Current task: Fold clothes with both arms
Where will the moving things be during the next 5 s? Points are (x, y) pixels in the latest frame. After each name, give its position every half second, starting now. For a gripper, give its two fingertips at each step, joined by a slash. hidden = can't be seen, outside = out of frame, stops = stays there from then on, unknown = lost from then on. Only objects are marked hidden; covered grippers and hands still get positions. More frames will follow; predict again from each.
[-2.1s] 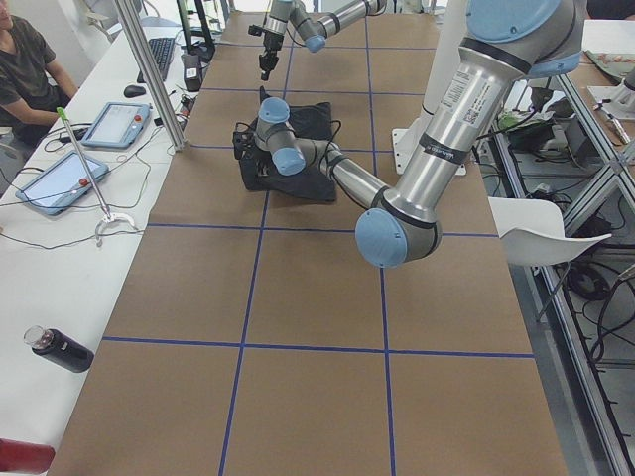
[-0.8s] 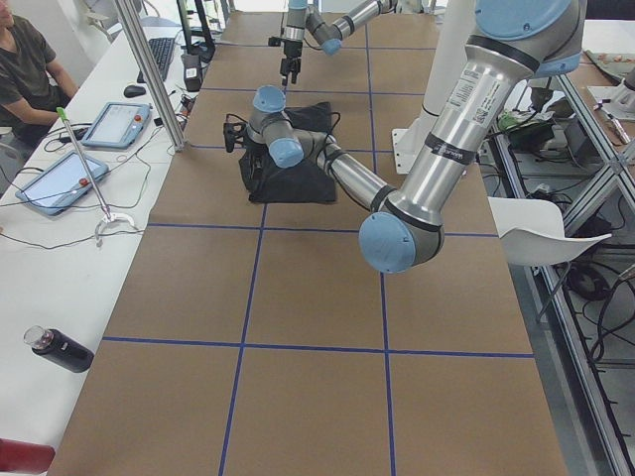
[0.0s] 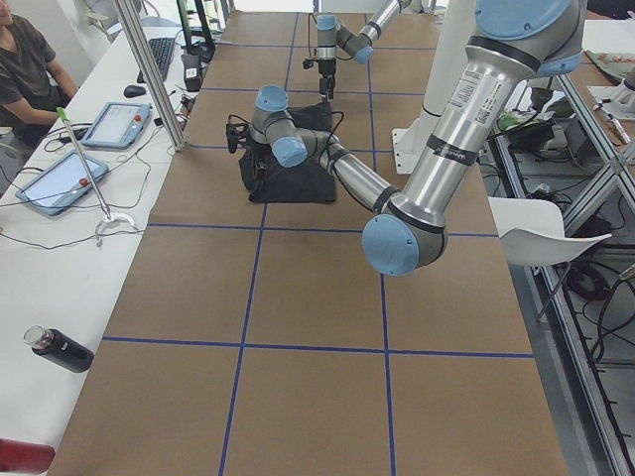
black garment: (291, 152) (291, 152) (291, 152) (291, 152) (291, 152) (291, 151) (305, 147) (326, 142) (331, 143) (336, 145) (338, 146)
robot's left gripper: (256, 179)/(253, 156) (256, 182)/(253, 159) (256, 183)/(253, 160) (256, 183)/(253, 161) (256, 184)/(253, 162) (255, 185)/(252, 163) (255, 185)/(252, 163) (256, 184)/(253, 161) (259, 186)/(256, 164) (281, 180)/(279, 157) (314, 182)/(310, 159)
robot's right gripper: (327, 102)/(333, 98) (329, 106)/(334, 101) (326, 104)/(332, 100) (327, 106)/(332, 102) (327, 107)/(332, 103) (328, 105)/(328, 105) (344, 94)/(344, 94) (385, 87)/(385, 87) (393, 88)/(396, 87) (360, 80)/(367, 80) (336, 75)/(345, 77)

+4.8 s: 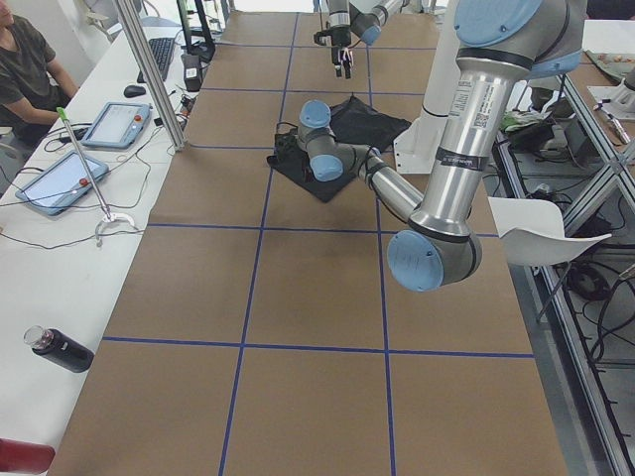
black garment: (338, 146) (338, 146) (338, 146) (338, 146) (338, 146) (338, 146) (338, 145) (337, 146) (331, 149) (320, 149) (310, 150)
robot's left gripper: (303, 178)/(299, 155) (318, 189)/(314, 166) (320, 197)/(316, 175) (323, 198)/(319, 177) (325, 201)/(321, 181) (326, 202)/(321, 182) (325, 194)/(323, 185) (328, 184)/(328, 183) (309, 189)/(308, 188) (273, 179)/(272, 178) (246, 171)/(246, 171)
robot's right gripper: (343, 76)/(352, 78) (331, 75)/(340, 78) (329, 76)/(338, 78) (329, 76)/(338, 78) (329, 76)/(338, 78) (329, 75)/(338, 78) (328, 74)/(338, 77) (328, 74)/(337, 77) (328, 74)/(337, 77) (326, 74)/(335, 76) (323, 72)/(333, 74)

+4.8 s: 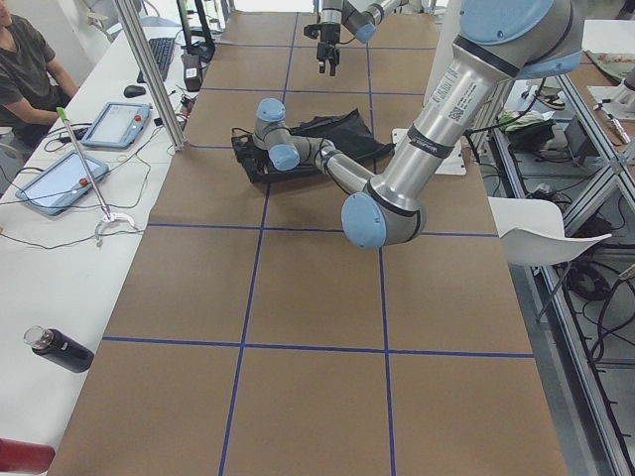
black garment: (314, 149) (305, 151) (297, 153) stops
robot's left gripper: (259, 173)/(259, 172) (235, 164)/(235, 163) (225, 156)/(224, 153) (224, 169)/(224, 150) (226, 184)/(228, 161) (233, 186)/(235, 162) (238, 188)/(241, 164) stops
robot's right gripper: (324, 73)/(334, 75) (323, 71)/(332, 74) (321, 71)/(330, 73) (319, 73)/(327, 75) (321, 87)/(325, 83) (336, 109)/(334, 98) (353, 122)/(348, 109) (358, 126)/(351, 113) (355, 128)/(348, 114) (350, 127)/(343, 113) (346, 125)/(340, 111)

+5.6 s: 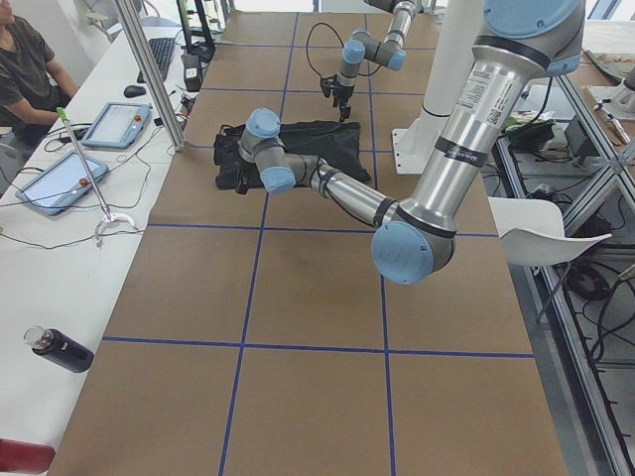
robot's right gripper: (343, 120)/(337, 106) (339, 119)/(333, 106) (337, 126)/(330, 113) (337, 129)/(331, 115) (338, 130)/(332, 116) (338, 129)/(332, 115) (335, 127)/(330, 113) (332, 123)/(326, 109) (329, 119)/(323, 105) (323, 115)/(318, 102) (317, 123)/(311, 109)

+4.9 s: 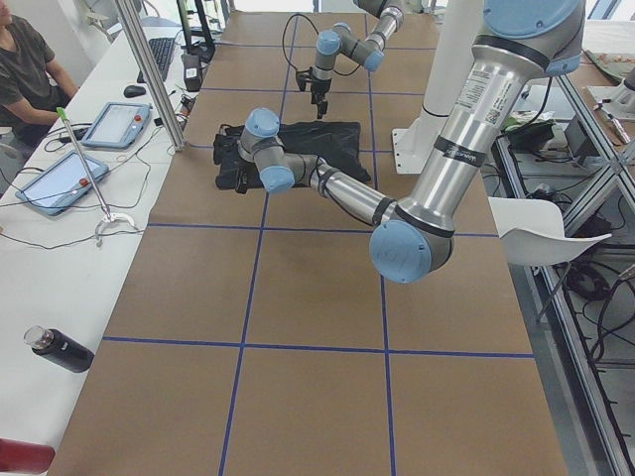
robot's right gripper: (318, 122)/(312, 108) (316, 127)/(310, 113) (317, 129)/(311, 115) (319, 131)/(313, 116) (315, 127)/(310, 113) (313, 124)/(308, 109) (309, 121)/(304, 106) (302, 119)/(298, 104) (297, 126)/(292, 111) (299, 130)/(294, 115) (300, 131)/(295, 116)

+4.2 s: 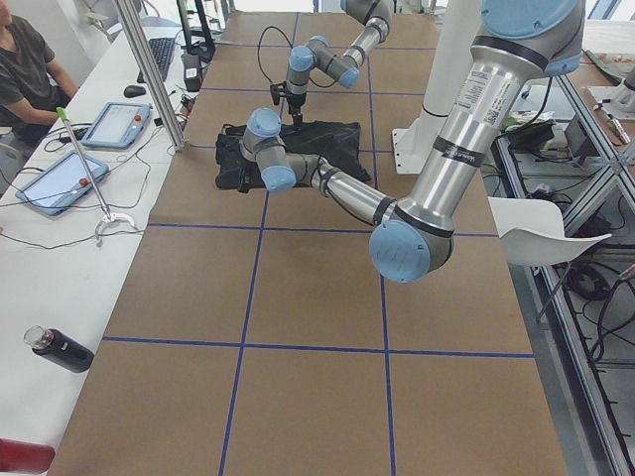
robot's right gripper: (297, 128)/(293, 113) (300, 131)/(295, 116) (300, 131)/(296, 116) (297, 128)/(293, 112) (295, 125)/(291, 110) (294, 126)/(290, 111) (290, 128)/(286, 113) (285, 128)/(281, 113) (281, 128)/(277, 113) (275, 129)/(271, 115) (272, 128)/(269, 113)

